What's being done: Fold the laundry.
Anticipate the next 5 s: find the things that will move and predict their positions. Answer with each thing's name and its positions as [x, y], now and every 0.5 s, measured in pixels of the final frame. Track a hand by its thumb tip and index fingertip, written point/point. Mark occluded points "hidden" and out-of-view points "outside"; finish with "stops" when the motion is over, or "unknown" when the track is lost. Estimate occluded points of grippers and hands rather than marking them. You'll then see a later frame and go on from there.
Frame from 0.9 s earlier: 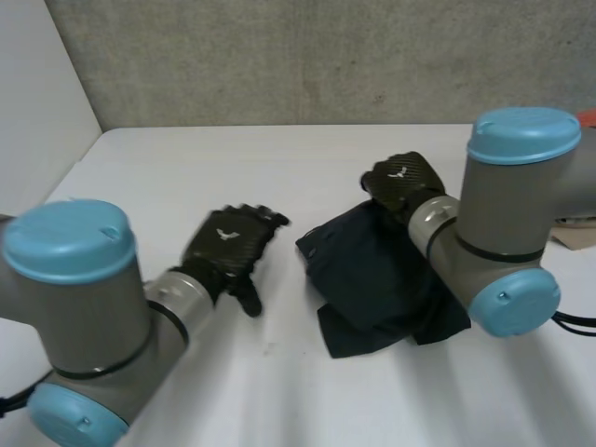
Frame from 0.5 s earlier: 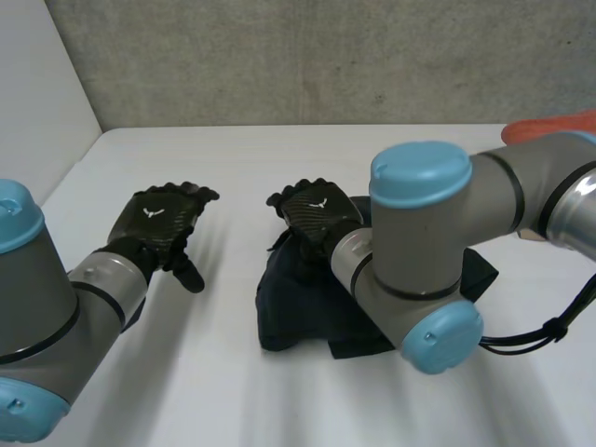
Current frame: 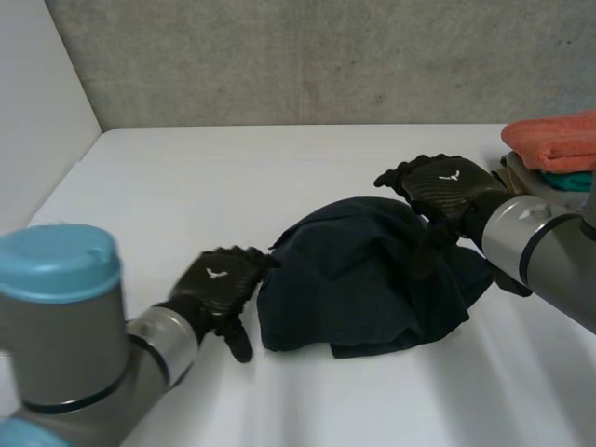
dark navy shorts: [365, 277] [315, 219] [296, 251] [282, 267] [266, 253] [232, 227] [244, 277] [242, 277] [237, 263] [250, 250] [262, 238]
left robot hand: [245, 357]/[277, 264] [208, 108]/[205, 79] [216, 209]/[238, 137] [206, 288]/[231, 216] [170, 266]/[178, 235] [141, 145]/[147, 120] [138, 142]/[131, 61] [168, 368]/[189, 289] [166, 371]/[179, 337] [159, 291]/[170, 262] [152, 212]/[162, 186]
right robot hand: [419, 273]/[377, 183] [428, 277]/[389, 189] [431, 289]/[380, 211] [411, 295]/[367, 242] [377, 251]/[356, 227] [371, 144]/[355, 119] [358, 129]/[343, 37] [388, 337]/[348, 284] [349, 322]/[319, 266] [367, 266]/[342, 222] [384, 209]/[366, 179]

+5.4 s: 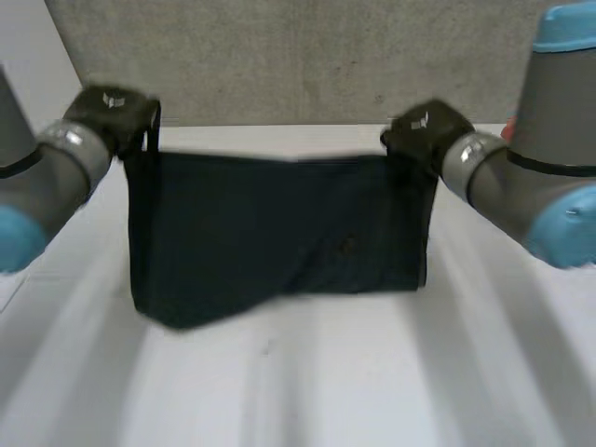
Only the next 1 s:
dark navy shorts: [272, 228] [280, 244] [289, 259]
left robot hand: [147, 149]/[155, 126] [162, 239]/[174, 212] [176, 328]/[193, 298]
right robot hand: [399, 164]/[385, 143] [404, 224]/[385, 202] [409, 283]/[385, 261]

